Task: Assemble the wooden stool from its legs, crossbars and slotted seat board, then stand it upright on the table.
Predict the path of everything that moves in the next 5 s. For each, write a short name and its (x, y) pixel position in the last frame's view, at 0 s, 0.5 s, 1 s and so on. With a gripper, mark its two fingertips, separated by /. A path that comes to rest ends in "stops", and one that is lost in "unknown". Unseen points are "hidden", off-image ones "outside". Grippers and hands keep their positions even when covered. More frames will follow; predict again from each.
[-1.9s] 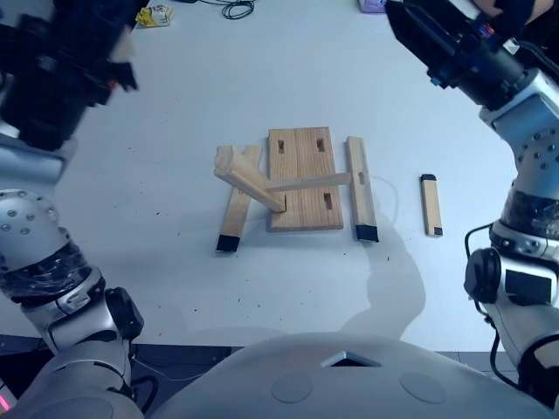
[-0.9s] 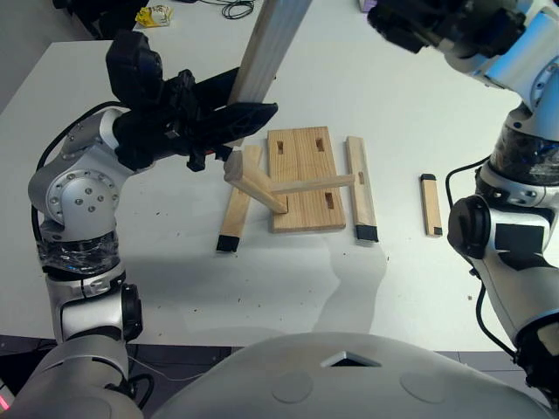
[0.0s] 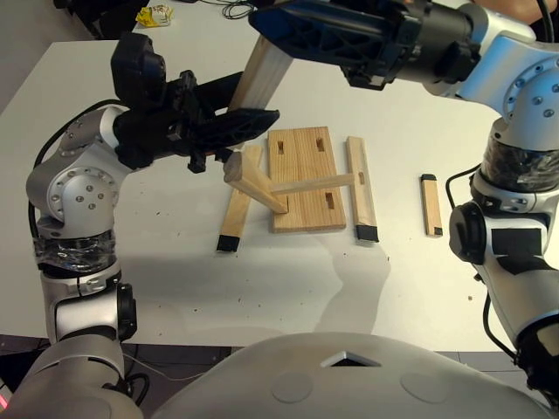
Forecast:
slotted wooden seat board: (306, 179) (306, 179) (306, 179) (306, 179) (304, 179) (299, 180) (295, 183) (294, 183) (292, 185) (290, 186) (287, 185)
wooden stool leg: (254, 182) (257, 182) (256, 181) (256, 180) (252, 179) (242, 178) (232, 178) (230, 178) (228, 183) (225, 185) (224, 185)
short wooden crossbar: (312, 183) (314, 182) (313, 182) (313, 182) (310, 182) (302, 185) (294, 188) (292, 188) (290, 191) (288, 192) (285, 191)
wooden stool leg: (265, 68) (272, 63) (349, 58) (399, 87) (395, 140) (375, 152) (367, 166) (362, 171) (358, 178) (352, 179) (347, 178)
left gripper: (264, 72)/(279, 113) (276, 99)/(283, 137) (207, 70)/(226, 101) (161, 79)/(187, 94) (147, 112)/(172, 109) (138, 101)/(163, 97) (133, 96)/(160, 93) (122, 89)/(148, 83) (116, 70)/(146, 66) (107, 38)/(146, 36) (150, 46)/(195, 51)
right gripper: (260, 4)/(249, 17) (275, 0)/(266, 0) (330, 35)/(324, 52) (366, 90)/(365, 116) (361, 141)/(364, 165) (343, 149)/(343, 175) (336, 160)/(335, 187) (332, 166)/(330, 192) (327, 173)/(326, 199) (321, 175)/(321, 202) (316, 175)/(316, 202)

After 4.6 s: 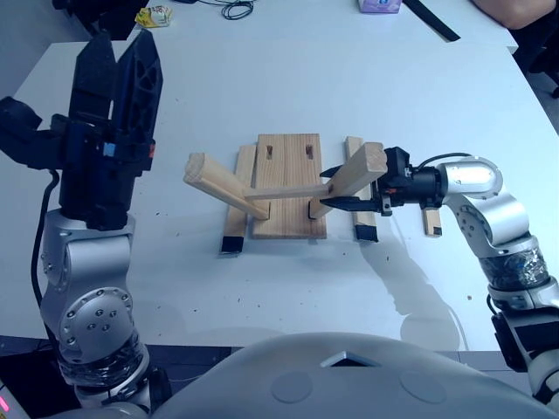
slotted wooden seat board: (289, 186) (286, 185) (282, 180) (285, 175) (290, 174) (293, 173) (292, 172) (291, 170) (290, 170) (294, 170) (300, 170)
wooden stool leg: (224, 185) (224, 185) (219, 179) (221, 166) (223, 158) (224, 154) (223, 153) (222, 152) (218, 151) (229, 155) (243, 160)
short wooden crossbar: (287, 192) (285, 191) (279, 187) (281, 177) (284, 172) (285, 170) (284, 170) (283, 169) (278, 167) (286, 168) (298, 169)
wooden stool leg: (350, 179) (346, 178) (337, 175) (333, 167) (334, 164) (335, 162) (334, 161) (332, 160) (325, 156) (336, 155) (352, 155)
left gripper: (105, 31)/(146, 29) (161, 50)/(208, 57) (169, 53)/(218, 62) (225, 49)/(275, 52) (264, 90)/(288, 89) (286, 134)/(292, 132) (290, 157)/(295, 155) (283, 138)/(288, 136) (304, 147)/(309, 144) (243, 122)/(248, 118) (161, 86)/(165, 82)
right gripper: (320, 175)/(320, 202) (315, 175)/(315, 202) (308, 170)/(307, 197) (308, 164)/(305, 189) (310, 161)/(306, 185) (312, 159)/(307, 184) (311, 158)/(305, 182) (309, 156)/(303, 181) (306, 154)/(301, 179) (316, 154)/(312, 182) (329, 155)/(326, 186)

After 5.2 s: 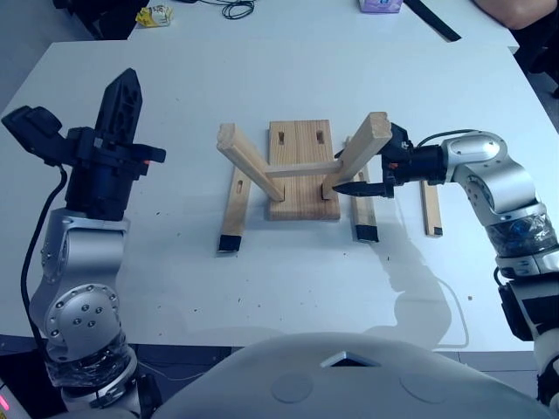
wooden stool leg: (249, 162) (249, 162) (249, 162) (249, 162) (251, 163) (252, 162) (251, 161) (251, 161) (251, 162) (249, 159) (231, 134)
short wooden crossbar: (302, 169) (302, 169) (302, 169) (302, 169) (304, 170) (304, 168) (303, 168) (303, 168) (304, 168) (300, 168) (274, 162)
wooden stool leg: (358, 155) (358, 155) (358, 155) (358, 155) (360, 155) (360, 153) (359, 153) (359, 153) (360, 153) (353, 158) (313, 175)
left gripper: (128, 72)/(132, 68) (144, 79)/(148, 77) (182, 68)/(187, 67) (213, 24)/(218, 23) (233, 59)/(238, 57) outside (172, 133)/(176, 131) (227, 174)/(232, 174) (274, 206)/(279, 208) (279, 206)/(284, 208) (254, 192)/(259, 195)
right gripper: (335, 155)/(332, 188) (373, 89)/(370, 124) (372, 17)/(367, 41) (344, 7)/(340, 11) (330, 65)/(325, 70) outside (369, 129)/(367, 133) (340, 138)/(338, 141) (316, 148)/(314, 151) (314, 159)/(313, 162) (328, 164)/(327, 168)

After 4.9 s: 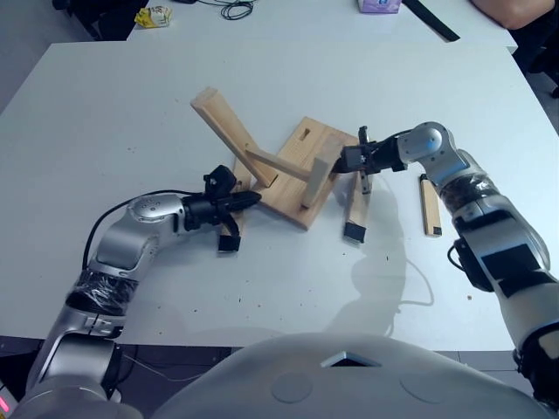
slotted wooden seat board: (305, 172) (296, 176) (287, 180) (284, 182) (285, 181) (291, 183) (297, 188) (299, 195) (300, 195) (300, 195) (297, 199)
wooden stool leg: (233, 136) (224, 125) (216, 114) (216, 108) (220, 106) (232, 102) (248, 99) (264, 97) (265, 97) (270, 97) (291, 99)
short wooden crossbar: (279, 163) (258, 156) (237, 149) (231, 146) (233, 142) (238, 139) (244, 138) (248, 136) (249, 136) (252, 135) (263, 130)
wooden stool leg: (321, 175) (282, 174) (243, 174) (229, 173) (226, 170) (223, 166) (220, 160) (215, 152) (216, 151) (218, 148) (224, 134)
wooden stool leg: (237, 199) (229, 199) (222, 198) (220, 198) (220, 197) (220, 197) (218, 199) (214, 201) (214, 201) (215, 199) (213, 188)
wooden stool leg: (361, 191) (363, 192) (366, 193) (368, 193) (370, 194) (373, 198) (374, 200) (372, 200) (373, 200) stops
left gripper: (258, 194)/(262, 196) (241, 184)/(245, 187) (225, 175)/(229, 178) (227, 184)/(231, 187) (234, 188)/(237, 192) (237, 180)/(241, 184) (239, 169)/(242, 173) (238, 155)/(241, 159) (253, 194)/(257, 197) (265, 224)/(269, 227) (260, 222)/(265, 224)
right gripper: (327, 166)/(326, 169) (333, 159)/(332, 162) (338, 151)/(337, 154) (335, 168)/(335, 171) (330, 166)/(329, 169) (328, 180)/(327, 182) (321, 190)/(320, 193) (312, 181)/(311, 183) (326, 174)/(325, 177) (338, 170)/(337, 173) (341, 179)/(340, 182)

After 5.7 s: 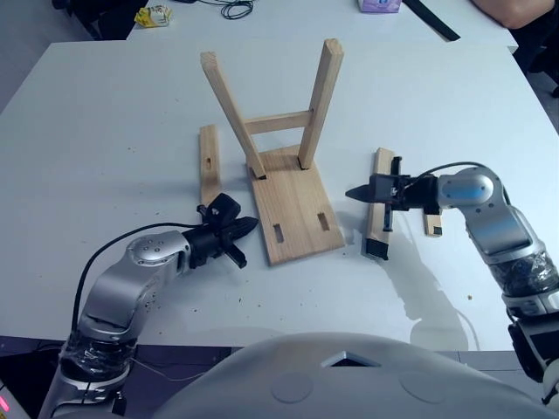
wooden stool leg: (321, 102) (334, 102) (342, 104) stops
short wooden crossbar: (279, 122) (291, 116) (298, 116) stops
wooden stool leg: (232, 114) (246, 103) (254, 100) stops
short wooden crossbar: (431, 205) (431, 205) (431, 205) (431, 205) (431, 205) (432, 205) (432, 205) (433, 205) (439, 172) (468, 17) (369, 52)
left gripper: (254, 218)/(259, 221) (253, 198)/(257, 200) (248, 183)/(252, 185) (222, 119)/(226, 119) (190, 96)/(194, 94) (183, 109)/(186, 108) (189, 115)/(192, 113) (195, 116)/(199, 115) (198, 97)/(202, 95) (183, 66)/(188, 65) (279, 85)/(285, 86)
right gripper: (346, 192)/(345, 195) (335, 221)/(334, 224) (338, 200)/(338, 202) (384, 146)/(379, 150) (419, 139)/(413, 143) (423, 165)/(418, 169) (422, 182)/(419, 187) (422, 195)/(420, 200) (432, 159)/(430, 164) (476, 0)/(465, 0) (367, 25)/(358, 46)

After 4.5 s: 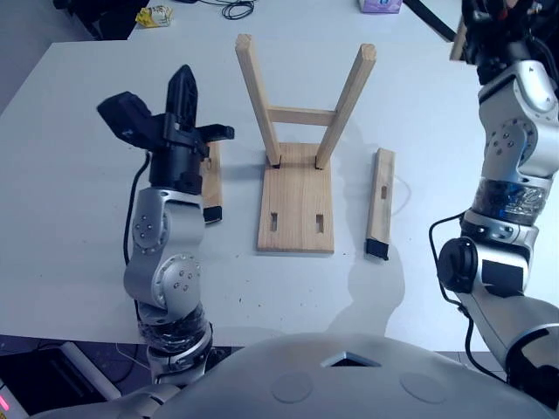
short wooden crossbar: (468, 17) (369, 52) (345, 118) (338, 140) (331, 155) (326, 162) (321, 166) (312, 169) (294, 170) (238, 158) (182, 146)
left gripper: (183, 66)/(188, 65) (279, 85)/(285, 86) (321, 142)/(329, 161) (317, 132)/(330, 156) (320, 133)/(333, 159) (323, 138)/(335, 162) (320, 142)/(331, 162) (312, 147)/(321, 166) (295, 150)/(302, 167) (241, 141)/(247, 158) (187, 132)/(192, 148)
right gripper: (476, 0)/(465, 0) (367, 25)/(358, 46) (340, 101)/(336, 126) (331, 124)/(329, 148) (323, 138)/(321, 163) (318, 145)/(316, 170) (317, 148)/(317, 174) (320, 147)/(324, 177) (328, 144)/(333, 177) (357, 133)/(353, 163) (386, 122)/(372, 149)

